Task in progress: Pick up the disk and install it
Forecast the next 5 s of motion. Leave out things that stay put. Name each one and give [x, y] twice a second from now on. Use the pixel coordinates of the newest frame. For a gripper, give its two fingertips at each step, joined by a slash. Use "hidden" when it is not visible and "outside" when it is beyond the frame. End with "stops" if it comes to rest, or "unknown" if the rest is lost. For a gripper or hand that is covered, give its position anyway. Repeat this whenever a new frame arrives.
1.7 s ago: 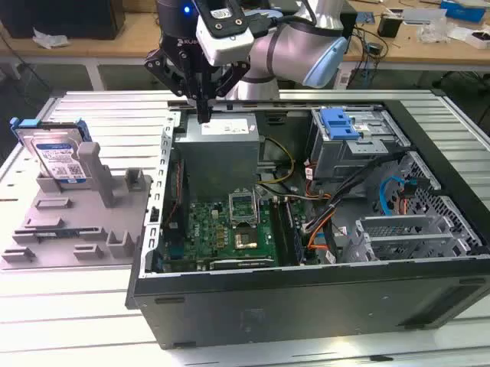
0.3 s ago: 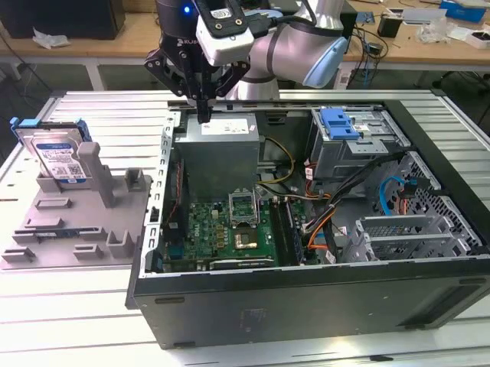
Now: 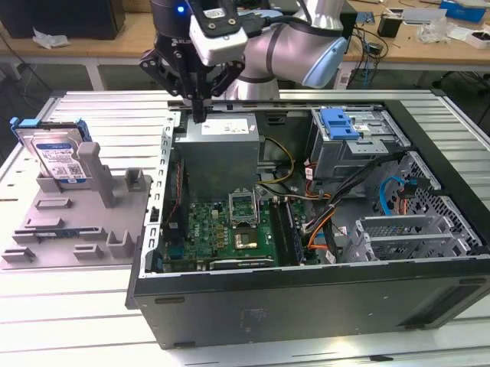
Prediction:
gripper: [205, 123]/[205, 123] [181, 120]/[180, 120] [163, 117]/[162, 117] [150, 114]/[150, 114] [133, 110]/[132, 110] [115, 107]/[115, 107] [101, 105]/[101, 105] [89, 103]/[88, 103] [76, 102]/[76, 102] [67, 101]/[67, 101] [66, 101]/[66, 101]

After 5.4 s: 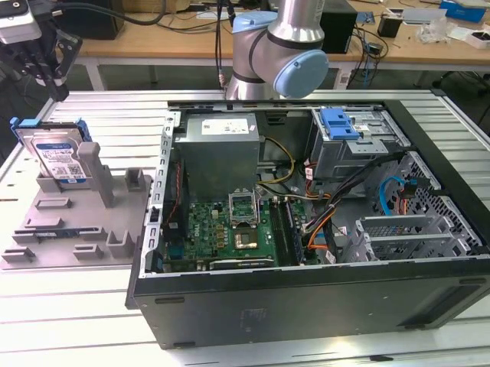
gripper: [66, 102]/[66, 101] [66, 102]/[66, 102] [63, 102]/[63, 102] [63, 102]/[62, 102] [63, 103]/[63, 104] [62, 104]/[62, 104] [66, 103]/[56, 105] [70, 101]/[49, 107] stops

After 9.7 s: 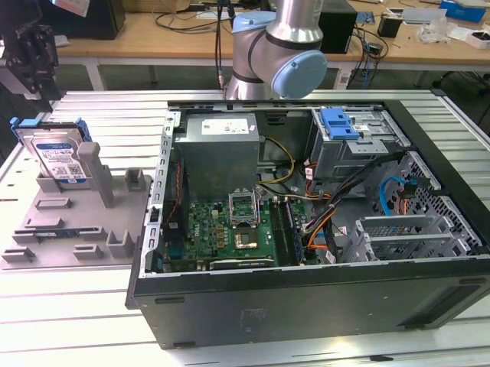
gripper: [58, 103]/[51, 114] [57, 102]/[50, 113] [56, 101]/[49, 112] [44, 101]/[37, 112] [33, 103]/[25, 114] [34, 105]/[26, 117] [36, 107]/[28, 118] [36, 108]/[28, 119] [37, 108]/[29, 119] [38, 110]/[30, 121] [40, 113]/[32, 124]

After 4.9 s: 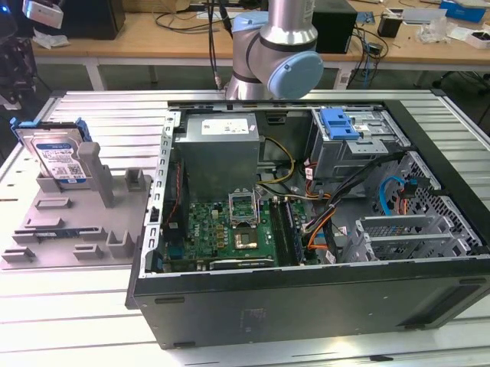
gripper: [39, 112]/[32, 124] [41, 115]/[34, 127] [42, 118]/[35, 129] [43, 120]/[35, 131] [44, 122]/[36, 133] [44, 123]/[37, 135] [44, 125]/[37, 137] [45, 127]/[38, 138] [46, 130]/[39, 141] [48, 132]/[41, 144] [49, 134]/[42, 145]

